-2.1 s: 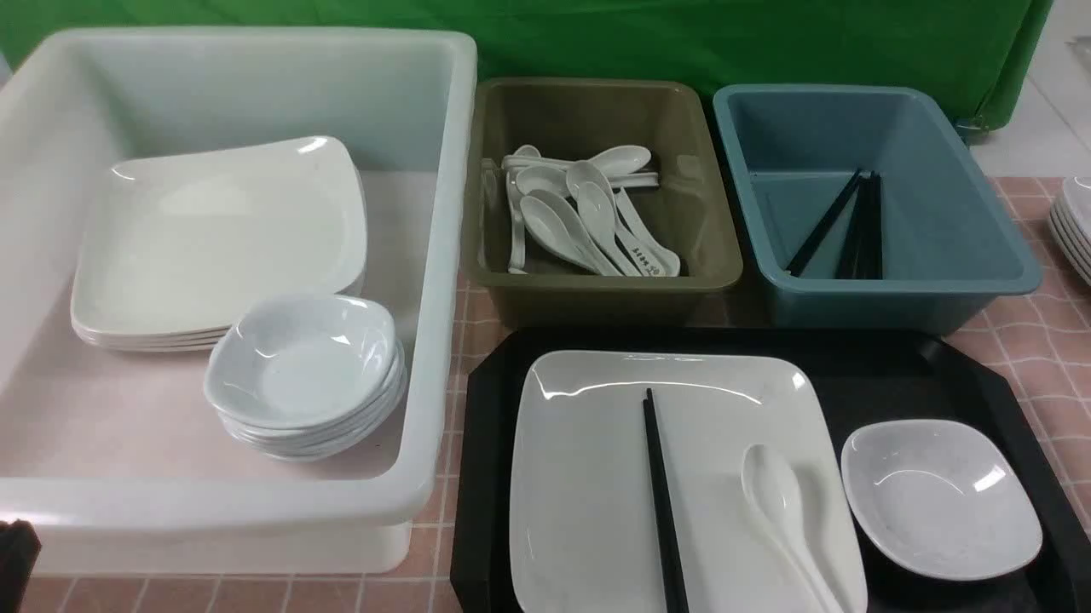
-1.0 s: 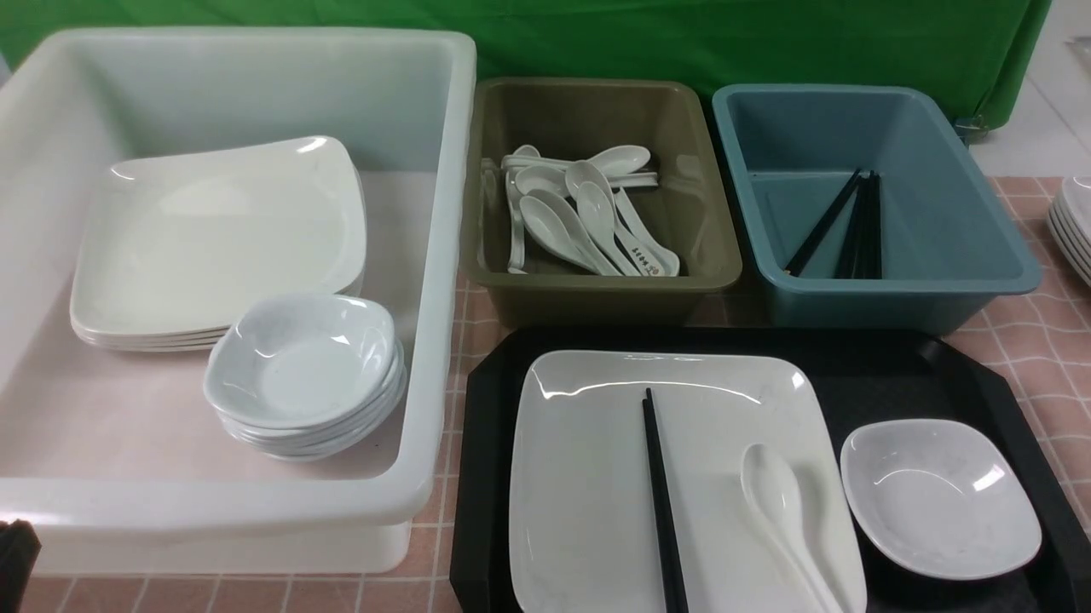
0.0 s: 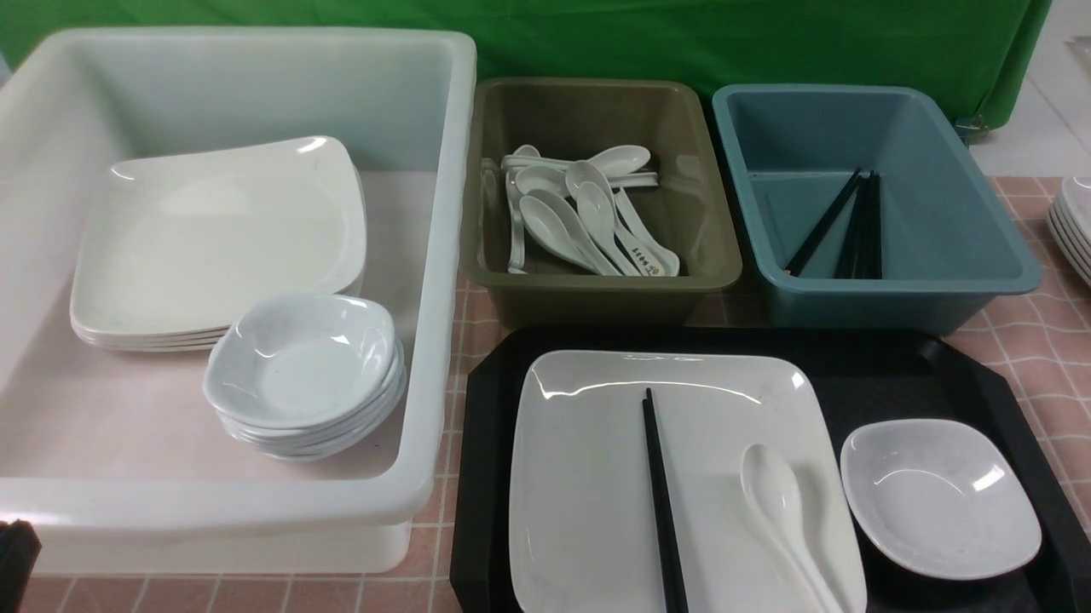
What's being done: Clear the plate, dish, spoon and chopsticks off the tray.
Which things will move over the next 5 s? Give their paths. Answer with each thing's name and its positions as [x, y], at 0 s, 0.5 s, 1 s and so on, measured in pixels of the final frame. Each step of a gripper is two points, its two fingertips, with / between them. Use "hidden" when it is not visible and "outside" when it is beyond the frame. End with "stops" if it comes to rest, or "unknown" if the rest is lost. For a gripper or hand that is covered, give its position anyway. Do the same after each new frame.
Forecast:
white spoon: [789, 523] [789, 523] [789, 523] [789, 523] [785, 525] [785, 516] [707, 303] [624, 183] [576, 211] [593, 208] [593, 208]
robot's right gripper: outside outside [1033, 580]/[1042, 581] [790, 555]/[841, 535] [768, 572]/[817, 548] [786, 569]/[806, 560] [718, 311]/[732, 307] [619, 137]/[633, 135] [601, 155]/[649, 153] [775, 286]/[781, 284] [791, 596]/[801, 591]

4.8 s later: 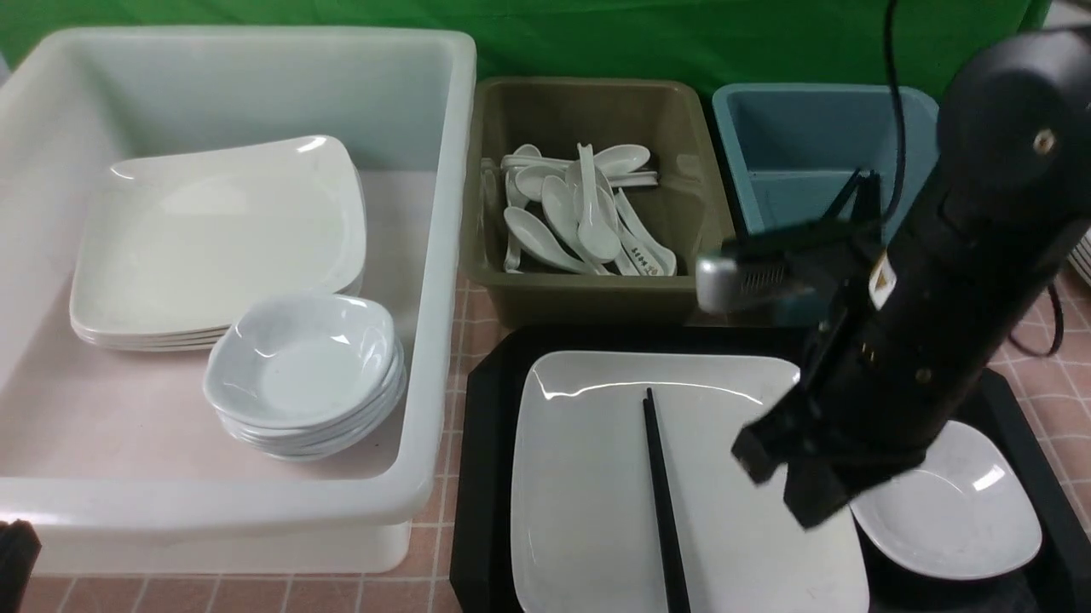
pair of black chopsticks: [665, 506] [665, 506] [665, 506] [665, 506] [665, 506] [665, 506] [665, 506] [665, 506] [661, 507] [668, 499] [823, 387]
robot's right gripper: [797, 494]/[803, 492] [764, 600]/[783, 593] [861, 576]/[909, 548] [1010, 593]/[1015, 590] [831, 544]/[849, 542] [771, 559]/[838, 548] [702, 563]/[784, 549] [618, 564]/[697, 543] [642, 583]/[687, 570] [673, 559]/[697, 551] [809, 399]/[835, 393]

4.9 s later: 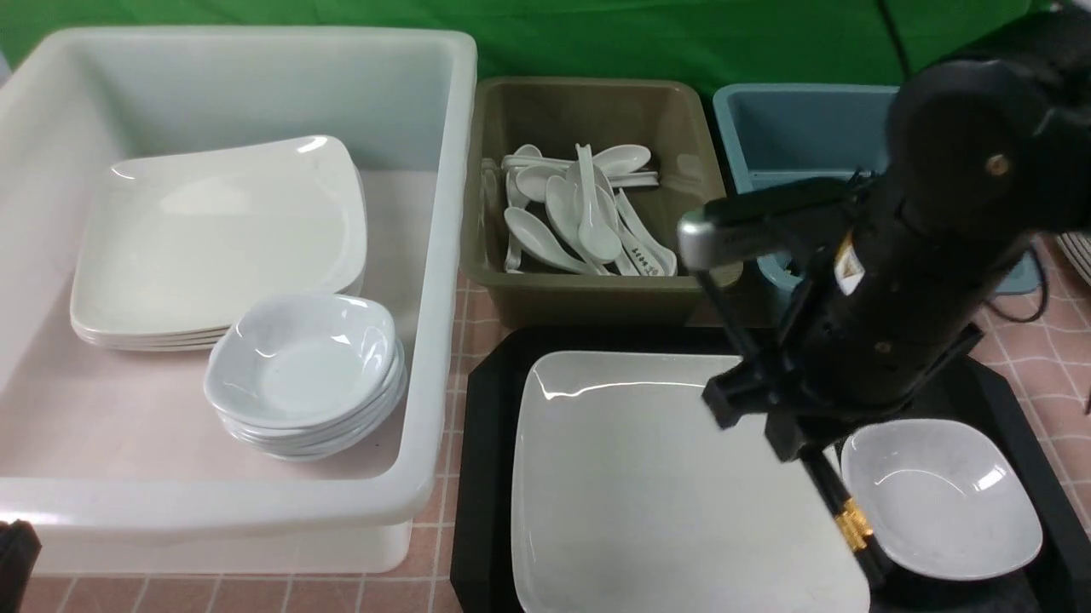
pair of black chopsticks: [788, 419] [963, 259] [955, 164] [930, 91] [842, 174] [808, 224] stops
robot's left gripper: [14, 536]/[19, 536] [14, 536]/[19, 536] [14, 536]/[19, 536] [14, 536]/[19, 536] [14, 536]/[19, 536] [14, 536]/[19, 536] [9, 535]/[14, 536] outside outside [450, 319]/[453, 319] [601, 555]/[645, 582]
robot's right gripper: [775, 445]/[800, 436] [944, 287]/[971, 288] [987, 186]/[1014, 189] [919, 59]/[941, 63] [845, 165]/[875, 169] [963, 195]/[971, 195] outside outside stops

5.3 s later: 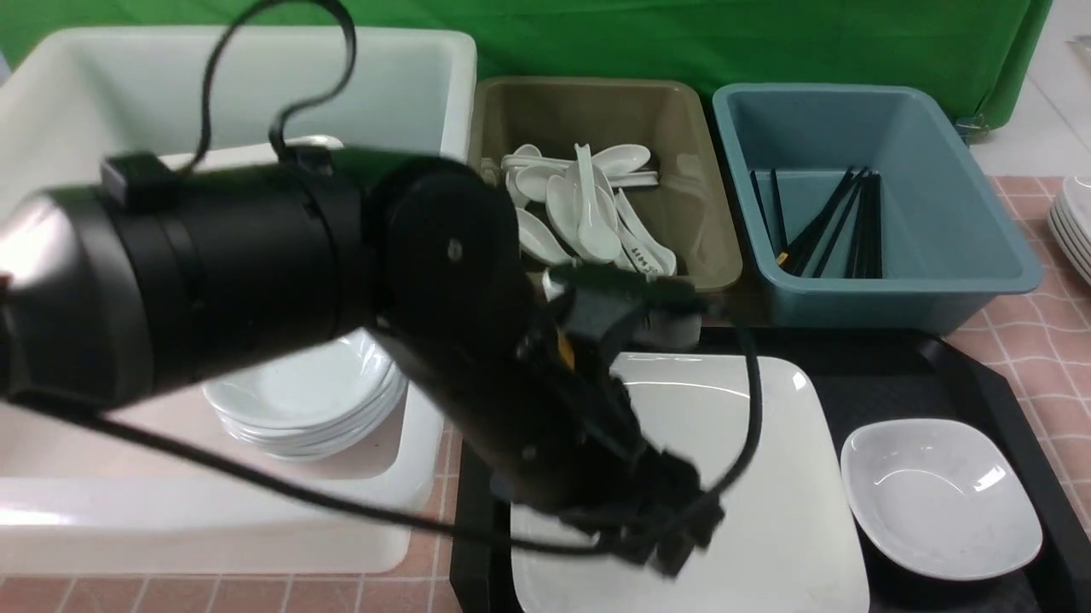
small white dish: [939, 497] [939, 497] [939, 497] [939, 497] [939, 497] [939, 497] [939, 497] [940, 444] [943, 345] [796, 275] [419, 272]
robot's left gripper: [607, 522]/[672, 555] [542, 343]/[546, 345] [545, 358]/[570, 367] [616, 364]/[664, 375] [644, 333]/[644, 333] [562, 309]/[562, 309] [538, 291]/[538, 291] [544, 287]/[544, 287] [413, 107]/[414, 107] [229, 193]/[229, 193] outside
robot's right gripper: outside outside outside outside outside outside/[964, 593] [898, 610]/[935, 555] [911, 574]/[924, 551] [978, 460]/[986, 450] [834, 245]/[843, 235] [377, 348]/[384, 332]

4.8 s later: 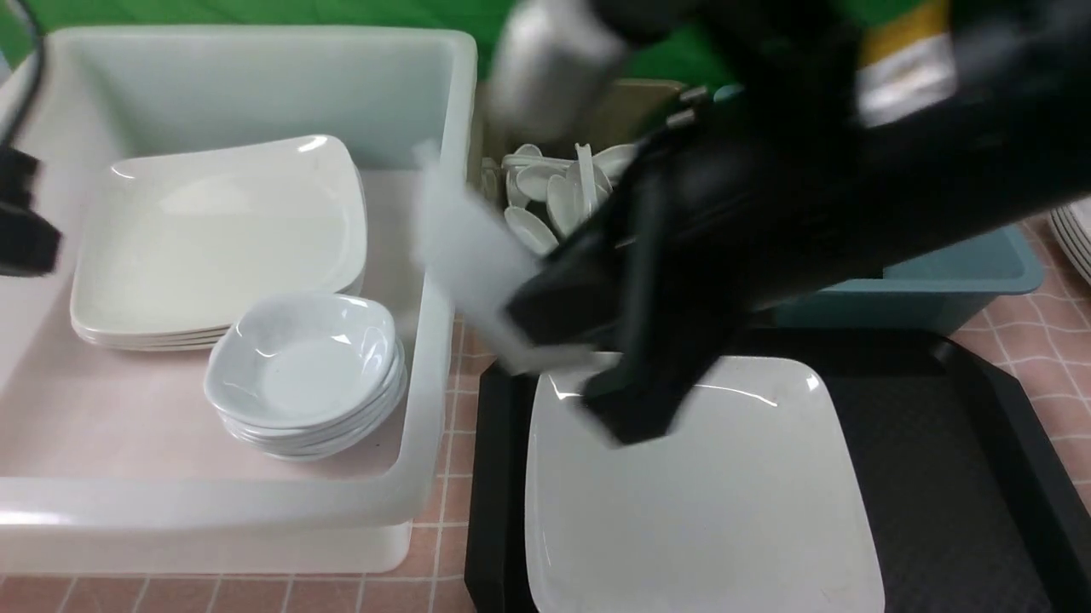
small white dish: [501, 267] [256, 281] [275, 318] [295, 354] stops
large white square plate: [699, 490] [699, 490] [699, 490] [699, 490] [699, 490] [699, 490] [699, 490] [696, 490] [735, 490] [775, 490] [798, 491]
robot's left gripper: [37, 246]/[38, 246] outside outside outside outside [173, 155]/[174, 155] [207, 171]/[208, 170] [192, 186]/[192, 186] [274, 247]/[279, 246] [549, 555]/[623, 567] outside
robot's right gripper: [522, 307]/[531, 292] [254, 322]/[257, 308] [298, 385]/[300, 357] [326, 356]/[338, 285] [760, 137]/[763, 131] [926, 562]/[929, 562] [868, 549]/[909, 555] [861, 568]/[874, 572] [965, 555]/[976, 559] [975, 556]/[986, 561] [975, 556]/[986, 561]

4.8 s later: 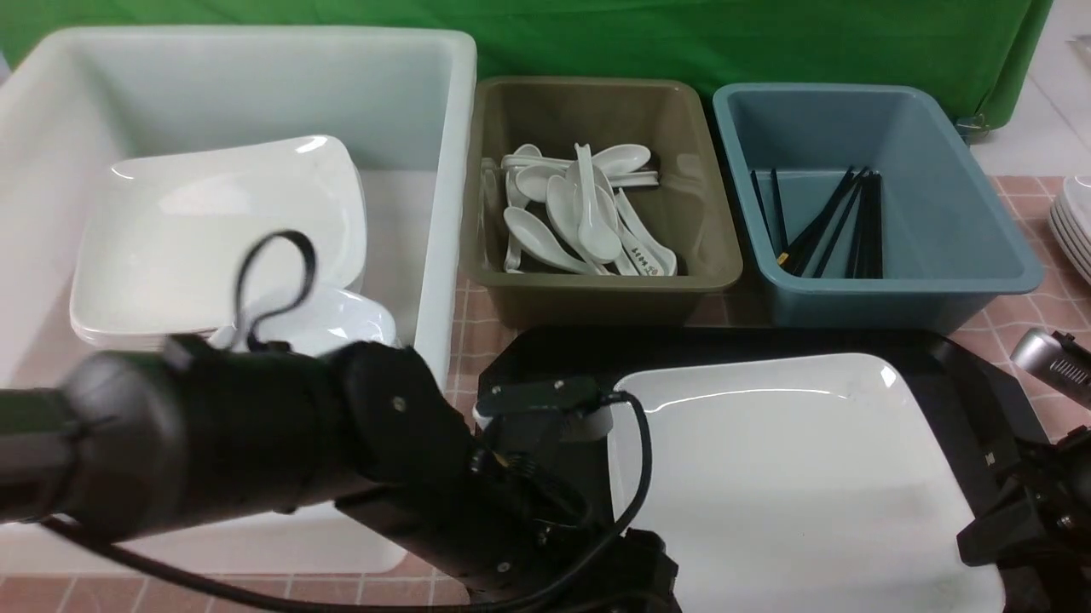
large white square plate: [799, 490] [795, 491] [791, 492] [807, 482] [814, 455] [830, 369] [705, 203] [315, 72] [126, 71] [160, 100] [198, 130]
robot's left gripper: [587, 611]/outside [586, 589]/[664, 592] [612, 557]/[687, 557] [650, 546]/[711, 543] [687, 561]/[720, 558] [735, 455]/[748, 453] [635, 301]/[649, 298] [89, 36]/[98, 25] outside/[5, 92] [96, 138]/[105, 133] [138, 178]/[147, 173]
robot's right gripper: [975, 556]/[986, 561] [975, 556]/[986, 561] [963, 562]/[974, 567] [964, 574]/[976, 577] [952, 595]/[967, 596] [932, 484]/[998, 489] outside outside outside stops

